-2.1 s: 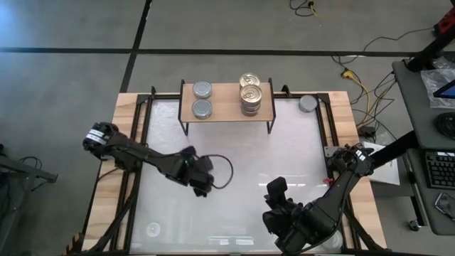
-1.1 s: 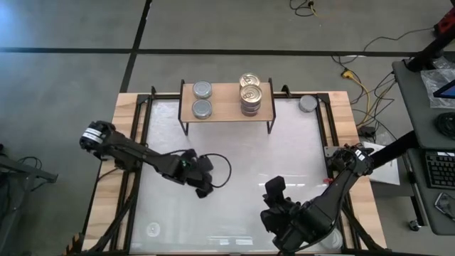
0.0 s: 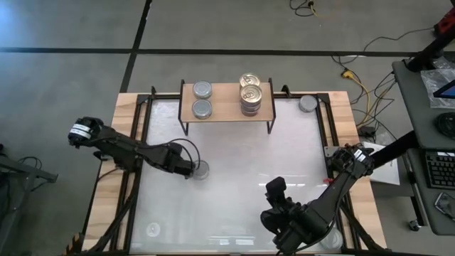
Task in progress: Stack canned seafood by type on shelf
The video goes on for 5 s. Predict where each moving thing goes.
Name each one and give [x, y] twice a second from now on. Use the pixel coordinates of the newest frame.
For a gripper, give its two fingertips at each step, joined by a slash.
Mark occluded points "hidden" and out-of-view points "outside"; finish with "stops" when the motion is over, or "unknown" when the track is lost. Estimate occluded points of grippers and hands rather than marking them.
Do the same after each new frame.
short silver can: [200, 170] [206, 171] [211, 174] [213, 176] [216, 178] [220, 179] stops
robot's left gripper: [176, 165]/[176, 165] [197, 165]/[197, 165] [204, 162]/[204, 162] [204, 170]/[204, 170] [209, 188]/[209, 188] [208, 202]/[208, 202] [207, 200]/[207, 200] [207, 192]/[207, 193] [205, 185]/[207, 198] [211, 184]/[213, 201] [216, 170]/[217, 189]
robot's right gripper: [267, 197]/[266, 194] [267, 198]/[267, 195] [267, 197]/[265, 192] [267, 196]/[266, 193] [268, 196]/[267, 192] [255, 210]/[253, 198] [233, 196]/[234, 178] [234, 188]/[234, 170] [234, 188]/[235, 170] [234, 189]/[235, 172] [234, 192]/[235, 174]

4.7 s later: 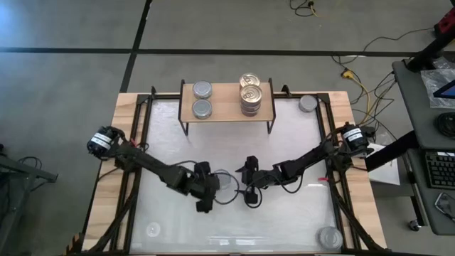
robot's left gripper: [214, 178]/[215, 196] [218, 168]/[218, 186] [220, 169]/[219, 187] [220, 170]/[219, 188] [218, 169]/[218, 187] [220, 170]/[219, 189] [215, 171]/[215, 189] [213, 171]/[213, 189] [202, 177]/[203, 195] [206, 181]/[208, 198] [210, 177]/[214, 194]
robot's right gripper: [234, 189]/[235, 172] [233, 192]/[234, 175] [229, 187]/[230, 170] [222, 188]/[223, 171] [221, 188]/[222, 171] [222, 188]/[222, 171] [222, 188]/[222, 171] [222, 188]/[223, 171] [222, 188]/[223, 171] [227, 186]/[227, 169] [226, 184]/[227, 167]

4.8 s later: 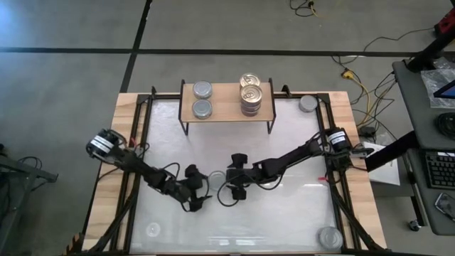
robot's right gripper: [226, 184]/[227, 167] [230, 181]/[231, 165] [229, 177]/[231, 160] [226, 177]/[228, 160] [226, 177]/[228, 160] [230, 175]/[232, 158] [225, 176]/[227, 159] [222, 175]/[224, 158] [222, 175]/[223, 158] [221, 174]/[223, 157] [231, 176]/[231, 159]

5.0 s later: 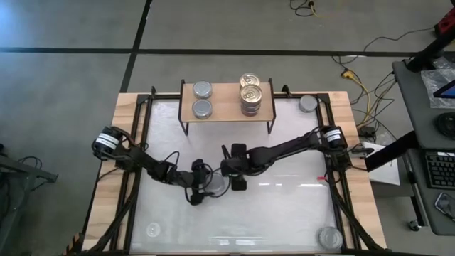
short silver can: [215, 183] [209, 177] [202, 150] [198, 112] [201, 94] [202, 84] stops
robot's left gripper: [214, 175]/[214, 193] [211, 171]/[211, 189] [202, 148]/[202, 168] [194, 95]/[199, 113] [200, 80]/[205, 96] stops
robot's right gripper: [231, 176]/[231, 159] [236, 178]/[235, 160] [243, 183]/[244, 164] [247, 187]/[248, 168] [252, 179]/[253, 162] [252, 179]/[253, 162] [241, 172]/[242, 153] [212, 117]/[216, 98] [206, 82]/[208, 72] [200, 76]/[201, 74] [199, 82]/[199, 82]

